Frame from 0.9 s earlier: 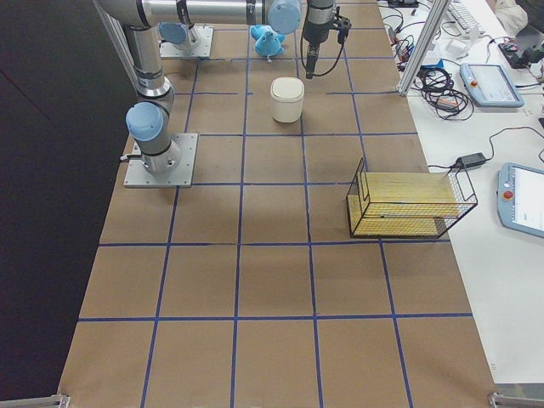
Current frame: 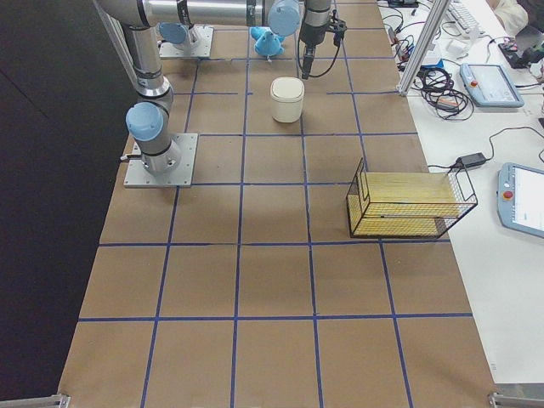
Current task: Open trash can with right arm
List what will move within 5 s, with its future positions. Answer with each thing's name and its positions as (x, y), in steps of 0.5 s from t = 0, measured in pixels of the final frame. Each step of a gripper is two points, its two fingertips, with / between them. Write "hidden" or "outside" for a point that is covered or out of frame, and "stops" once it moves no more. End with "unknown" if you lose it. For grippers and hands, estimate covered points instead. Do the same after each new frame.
robot gripper: (305, 79)/(305, 77) (299, 75)/(299, 73) (295, 75)/(295, 73) (291, 76)/(291, 75) (291, 79)/(291, 77) (290, 81)/(290, 79) (290, 81)/(290, 79) (289, 81)/(289, 79) (288, 82)/(288, 80) (294, 77)/(294, 75) (301, 70)/(301, 69)

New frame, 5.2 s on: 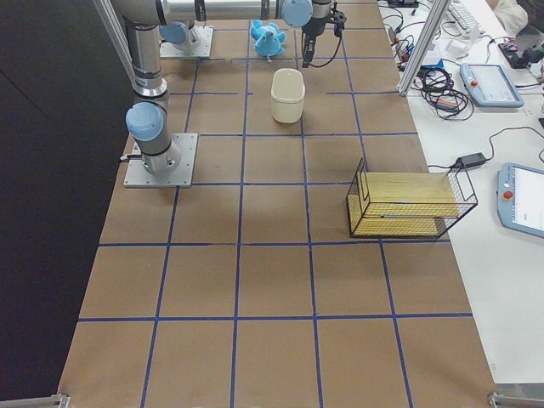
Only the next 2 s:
robot gripper: (305, 67)/(305, 65) (309, 74)/(309, 72) (310, 77)/(310, 75) stops

